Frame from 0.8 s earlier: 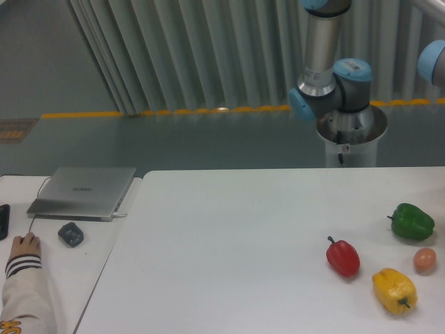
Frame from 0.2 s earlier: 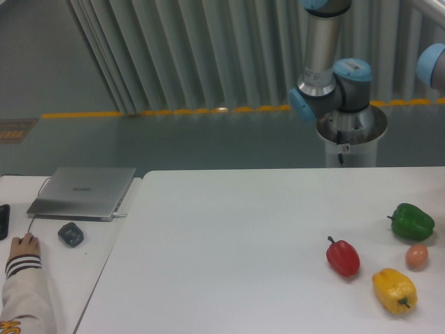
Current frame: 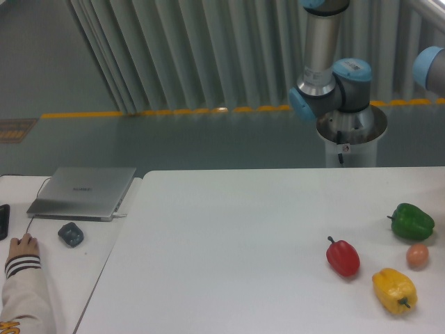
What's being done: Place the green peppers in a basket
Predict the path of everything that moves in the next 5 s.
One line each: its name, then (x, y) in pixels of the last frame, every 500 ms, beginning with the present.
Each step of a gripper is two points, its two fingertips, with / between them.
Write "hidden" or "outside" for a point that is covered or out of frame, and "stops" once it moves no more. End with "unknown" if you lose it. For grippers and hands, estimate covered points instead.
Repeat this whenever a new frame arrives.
green bell pepper: (412, 222) (412, 222) (412, 222) (412, 222) (412, 222) (412, 223) (414, 224) (424, 220) (443, 208) hidden hidden
brown egg: (417, 255) (421, 258) (429, 262) stops
gripper: outside outside (428, 210)/(421, 181) (415, 215)/(412, 185) (412, 223)/(410, 192) (413, 231)/(410, 199) (413, 235)/(411, 211) (420, 227)/(418, 211) outside outside outside

